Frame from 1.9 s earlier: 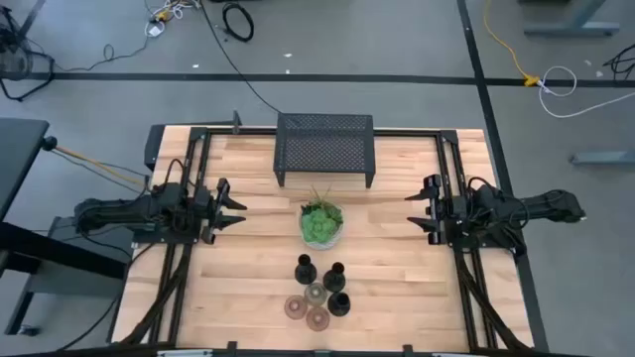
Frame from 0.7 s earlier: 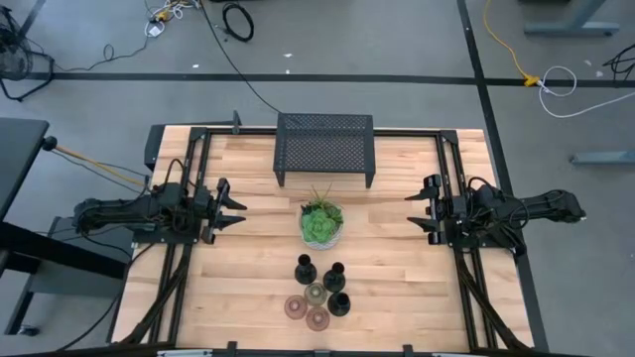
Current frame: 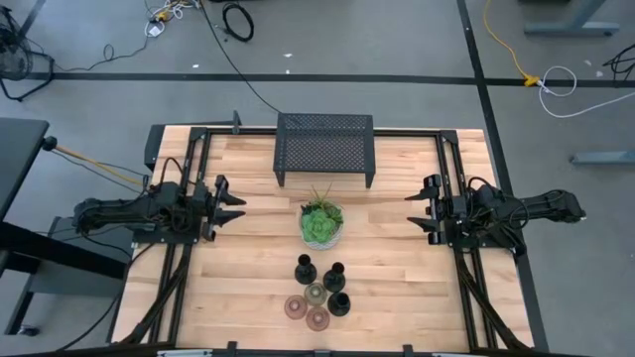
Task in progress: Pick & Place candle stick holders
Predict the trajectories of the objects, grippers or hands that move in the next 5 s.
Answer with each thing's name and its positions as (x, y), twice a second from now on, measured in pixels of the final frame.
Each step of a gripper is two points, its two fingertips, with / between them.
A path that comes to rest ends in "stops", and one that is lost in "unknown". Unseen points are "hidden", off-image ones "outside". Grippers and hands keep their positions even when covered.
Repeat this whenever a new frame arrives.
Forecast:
black metal candlestick holder: (306, 270) (306, 270) (306, 270) (306, 270) (306, 270) (306, 270) (306, 268) (306, 264) (307, 256) (292, 220) (285, 167)
robot's left gripper: (248, 204)/(245, 213) (257, 221)/(254, 230) (284, 251)/(280, 261) (305, 258)/(302, 268) (308, 258)/(306, 267) (309, 257)/(307, 267) (308, 260)/(308, 263) (309, 260)/(309, 260) (306, 252)/(306, 252) (283, 218)/(283, 218) (280, 156)/(280, 156)

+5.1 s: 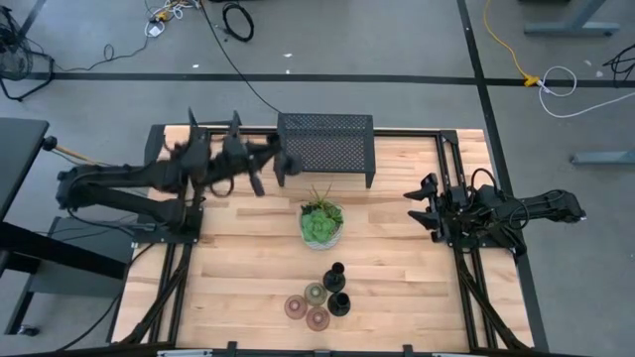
black metal candlestick holder: (284, 156) (307, 127) (326, 105) (326, 107) stops
robot's left gripper: (282, 145)/(282, 145) (307, 96)/(307, 96) (327, 95)/(328, 95) (325, 93)/(326, 93) (329, 95)/(329, 96) (330, 96)/(330, 97) (330, 95)/(330, 95) (330, 98)/(331, 99) (328, 97)/(330, 102) (320, 95)/(324, 104) (297, 116)/(300, 124)

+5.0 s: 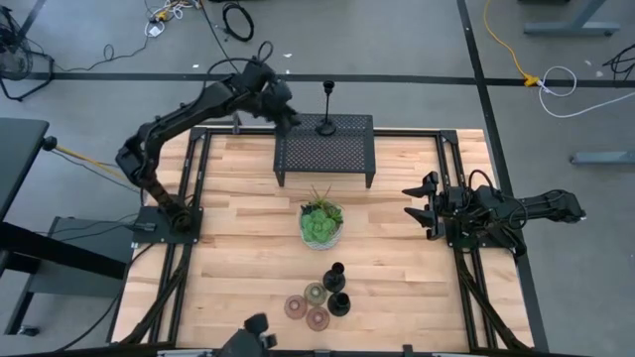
robot's left gripper: (297, 116)/(300, 124) (275, 169)/(276, 177) (268, 210)/(268, 221) (273, 254)/(273, 267) (277, 282)/(275, 295) (280, 297)/(278, 309) (288, 301)/(285, 314) (290, 299)/(288, 312) (291, 299)/(288, 312) (292, 295)/(288, 313) (297, 296)/(294, 314)

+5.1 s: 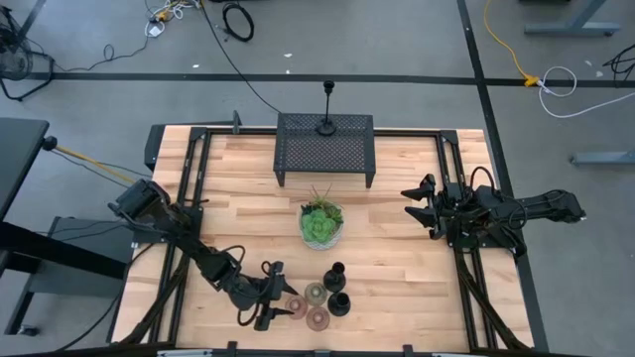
pink glass candle holder: (296, 306) (296, 306) (296, 307) (295, 307) (291, 302) (289, 262) (296, 204) (305, 175) (315, 153) (321, 141) (324, 143)
robot's left gripper: (298, 296)/(295, 313) (301, 295)/(298, 313) (300, 302)/(298, 312) (300, 303)/(298, 312) (295, 299)/(292, 309) (289, 259)/(287, 269) (294, 193)/(296, 203) (296, 154)/(300, 161) (309, 133)/(312, 140) (327, 134)/(330, 140) (328, 135)/(331, 141)
robot's right gripper: (403, 207)/(401, 193) (403, 207)/(401, 193) (403, 207)/(401, 193) (403, 207)/(401, 193) (403, 207)/(401, 193) (403, 207)/(401, 193) (403, 207)/(401, 193) (403, 208)/(401, 192) (407, 202)/(408, 185) (406, 194)/(409, 178) (406, 194)/(409, 178)

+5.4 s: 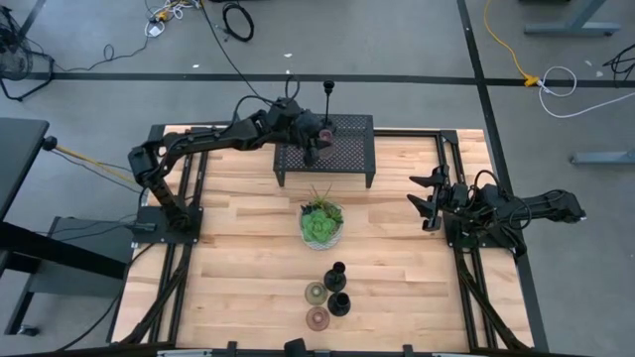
robot's left gripper: (327, 137)/(330, 143) (327, 136)/(330, 144) (330, 136)/(332, 144) (328, 134)/(332, 144) (326, 131)/(331, 142) (318, 130)/(322, 143) (303, 186)/(301, 199) (295, 235)/(291, 250) (292, 264)/(288, 280) (309, 288)/(306, 304) (313, 279)/(313, 294)

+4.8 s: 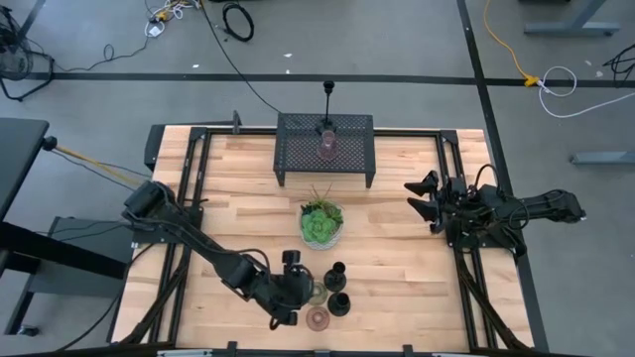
green glass candle holder: (316, 294) (316, 294) (316, 294) (316, 293) (314, 291) (308, 289) (302, 284) (294, 272) (283, 252) (282, 221) (282, 196)
robot's left gripper: (313, 279)/(313, 295) (312, 282)/(312, 298) (311, 281)/(312, 296) (318, 281)/(318, 296) (322, 286)/(322, 296) (321, 287)/(321, 296) (310, 280)/(310, 289) (298, 268)/(299, 278) (283, 245)/(283, 256) (275, 212)/(277, 222) (281, 184)/(284, 193)

